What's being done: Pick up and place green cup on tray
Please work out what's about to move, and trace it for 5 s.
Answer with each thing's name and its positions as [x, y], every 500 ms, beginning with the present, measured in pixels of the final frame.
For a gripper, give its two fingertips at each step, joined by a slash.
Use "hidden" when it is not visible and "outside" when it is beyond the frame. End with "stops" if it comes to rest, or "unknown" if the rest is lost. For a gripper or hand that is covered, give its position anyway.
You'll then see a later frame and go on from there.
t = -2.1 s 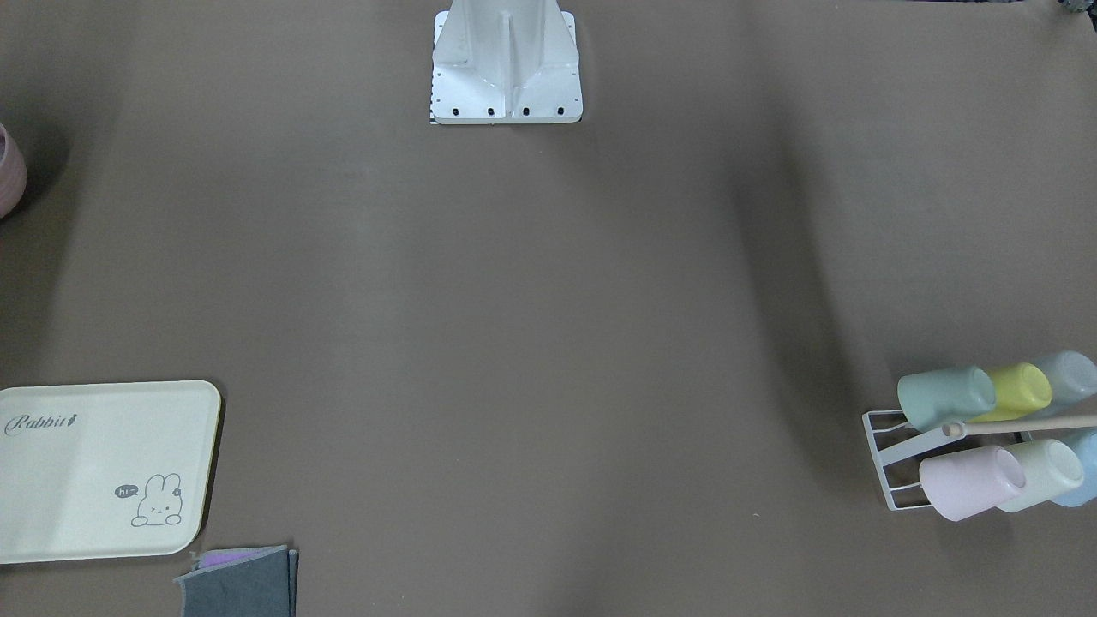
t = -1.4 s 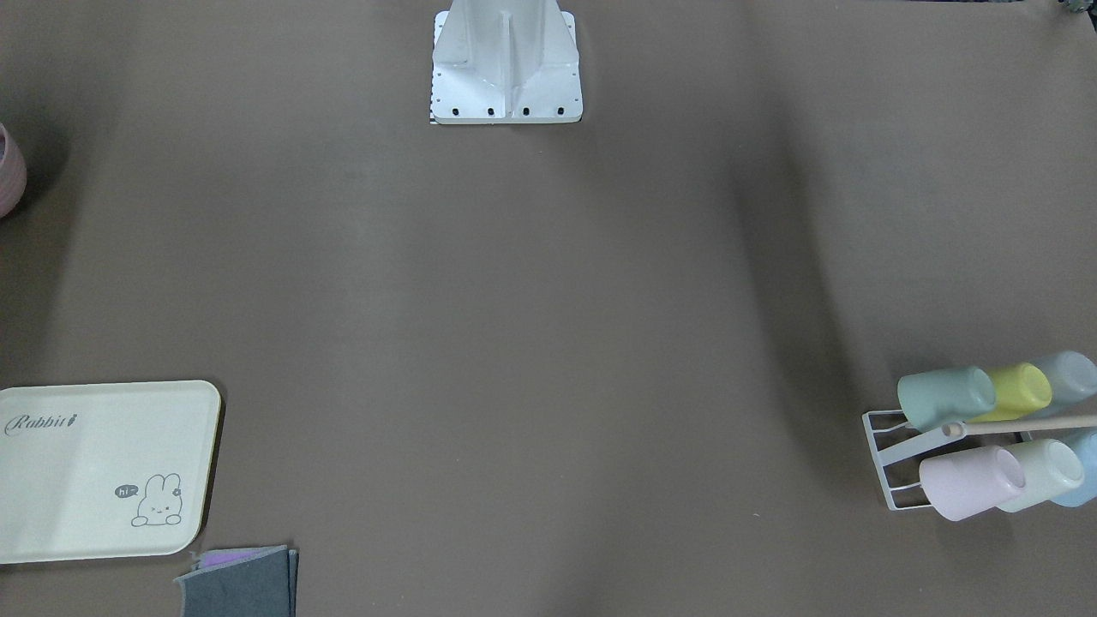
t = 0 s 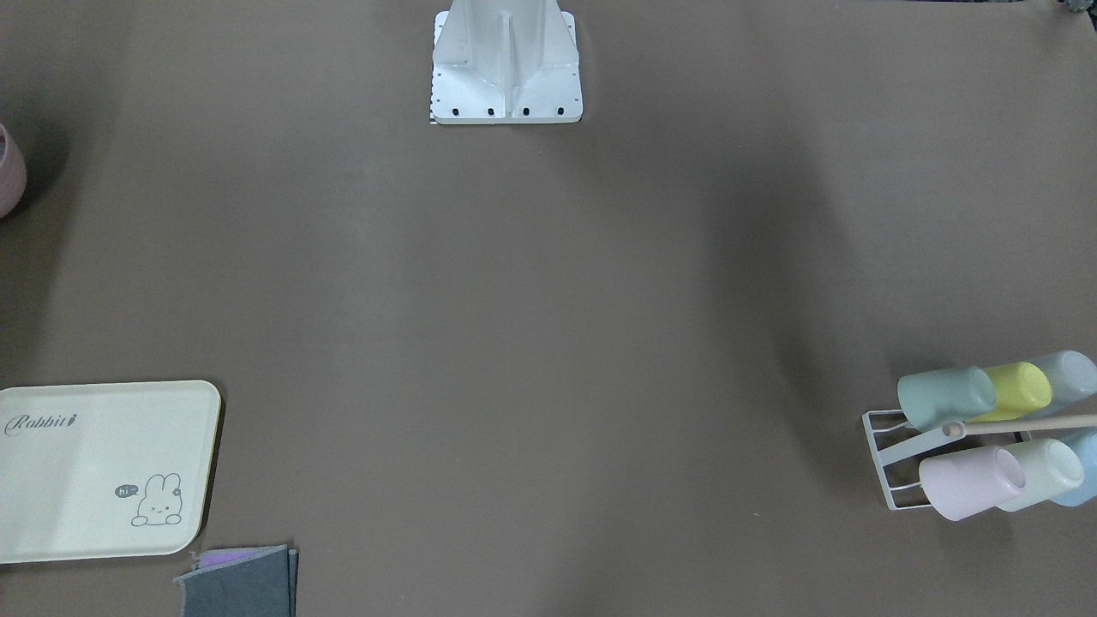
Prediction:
robot's left gripper: outside outside/[1069, 281] [1009, 307]/[922, 277] [943, 328]/[871, 289] [854, 302]/[835, 275] [820, 268]/[834, 249] [857, 276]/[877, 257] [850, 303]/[876, 287] [848, 308]/[881, 298] [875, 321]/[906, 309] [896, 345]/[926, 330]
robot's right gripper: outside outside outside outside outside outside outside [1, 404]/outside [2, 405]/outside [7, 410]/outside [16, 412]/outside

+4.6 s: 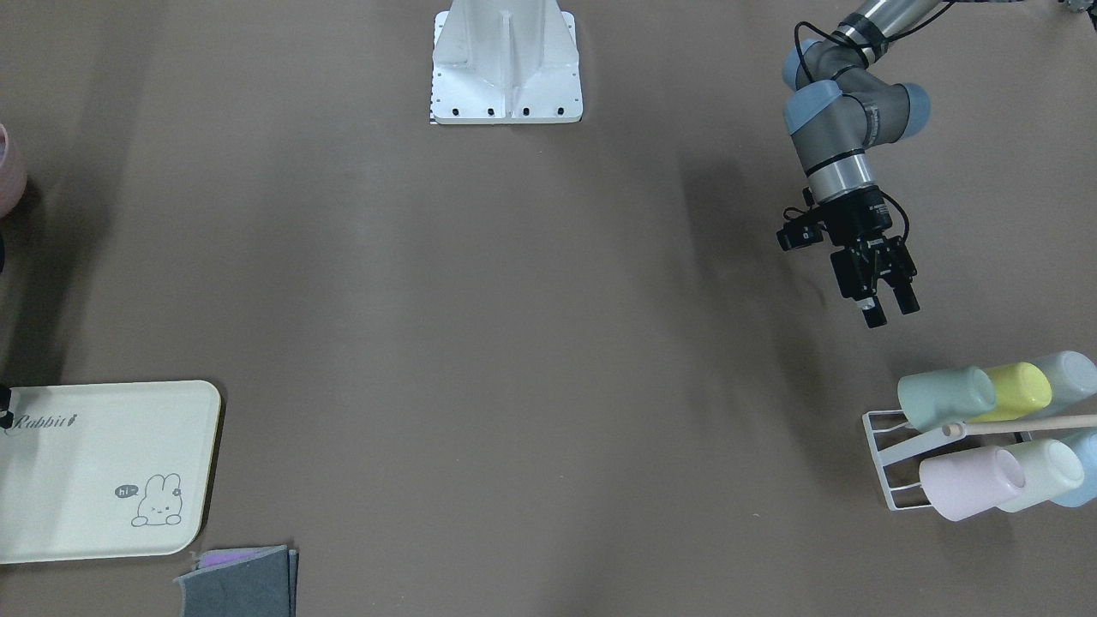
white rabbit tray: [91, 471] [91, 471] [91, 471] [91, 471] [91, 471] [97, 452] [102, 454] [116, 455] [169, 439] [283, 425] [369, 408]
robot's left gripper: [879, 325]/[910, 313] [900, 349]/[929, 334] [897, 381]/[926, 363] [901, 392]/[929, 374] [901, 405]/[929, 386] [908, 409]/[934, 390] [913, 412]/[938, 393] stops
robot's right gripper: [10, 411]/outside [15, 411]/outside [10, 406]/outside [2, 413]/outside outside outside outside outside outside [123, 376]/[120, 377] [293, 343]/[290, 344]

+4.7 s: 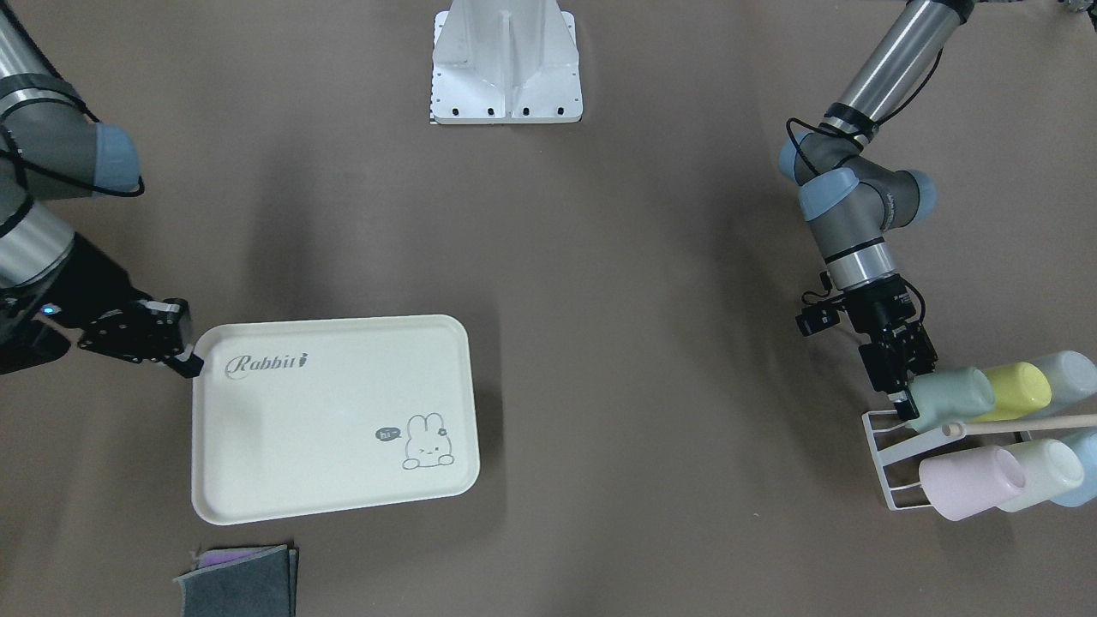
green cup: [948, 398] [947, 395] [945, 391] [946, 388] [955, 383] [963, 379] [978, 361] [993, 343] [951, 332] [894, 323] [795, 315]
white rabbit tray: [334, 418] [398, 400] [463, 382] [513, 369] stops
robot's left gripper: [910, 417]/[934, 399] [914, 418]/[935, 402] [914, 418]/[937, 402] [913, 417]/[939, 402] [921, 415]/[951, 402] [933, 412]/[964, 401] [942, 404]/[975, 394] [961, 383]/[994, 375] [956, 340]/[985, 342] [890, 335]/[900, 343] [777, 339]/[775, 346]
robot's right gripper: [202, 361]/[199, 362] [346, 333]/[343, 334] [397, 322]/[395, 323] [403, 323]/[400, 323] [407, 320]/[395, 323] [380, 322]/[329, 333] [260, 315]/[188, 326] [100, 273]/[12, 282] outside outside outside

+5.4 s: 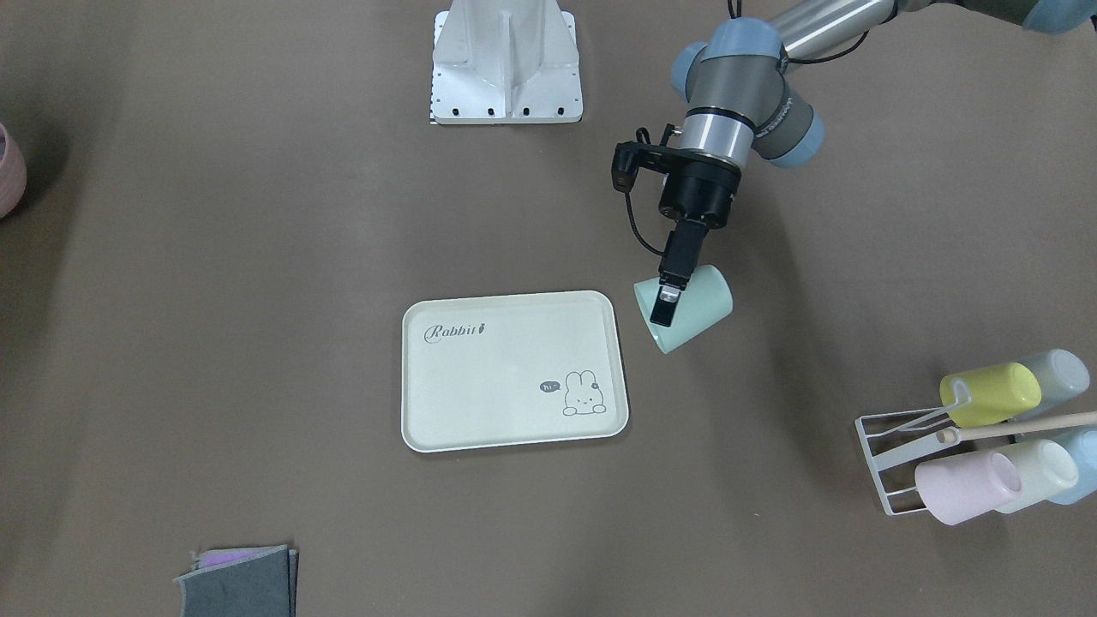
green cup: [684, 308] [641, 309] [598, 310] [559, 314] [549, 327] [550, 337] [545, 337] [539, 336] [545, 341] [554, 346] [555, 349]
robot's left gripper: [660, 322]/[658, 325] [607, 328]/[599, 324] [581, 322]/[565, 313] [548, 334]/[526, 320] [550, 349]/[520, 333] [567, 360]/[526, 344] [555, 356]/[509, 339] [557, 357]/[511, 339] [564, 360]/[518, 344] [575, 366]/[530, 350] [580, 366]/[533, 349]

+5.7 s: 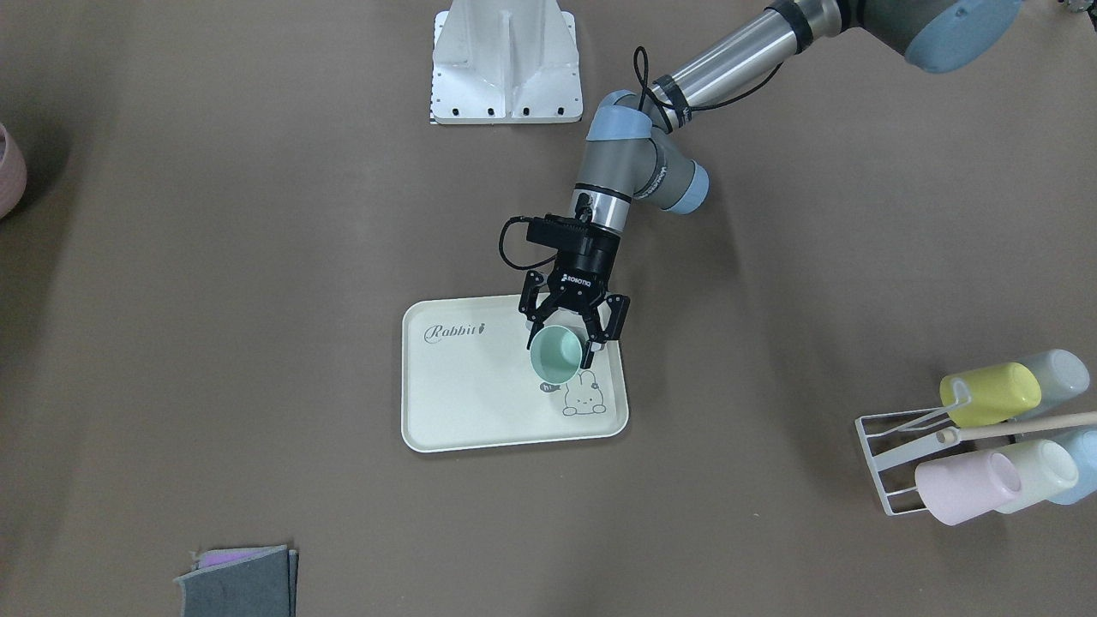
green cup: [557, 353] [539, 346] [520, 338] [509, 335] stops
robot's left gripper: [582, 364]/[535, 348] [567, 359]/[520, 342] [544, 349]/[496, 331] [532, 346]/[484, 328] [526, 342]/[479, 324] [526, 340]/[477, 322] [525, 336]/[472, 315] [521, 328]/[462, 303] [635, 370]/[562, 335] [878, 380]/[781, 350] outside/[1050, 361]

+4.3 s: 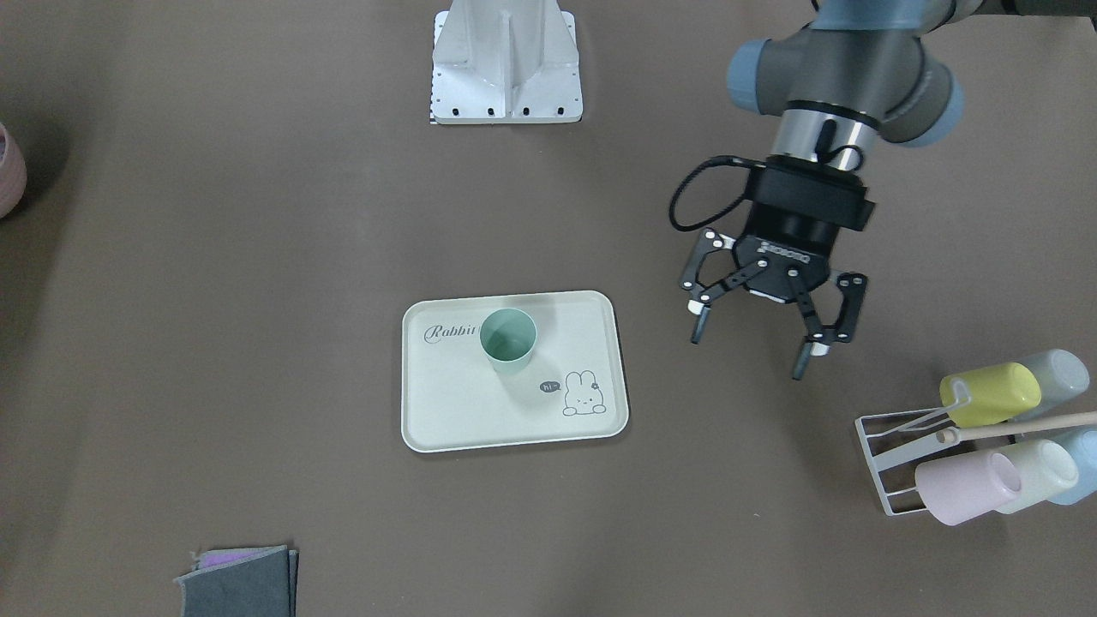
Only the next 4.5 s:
robot's left gripper: [787, 372]/[698, 340] [1052, 385]/[945, 362] outside outside outside outside outside outside outside outside

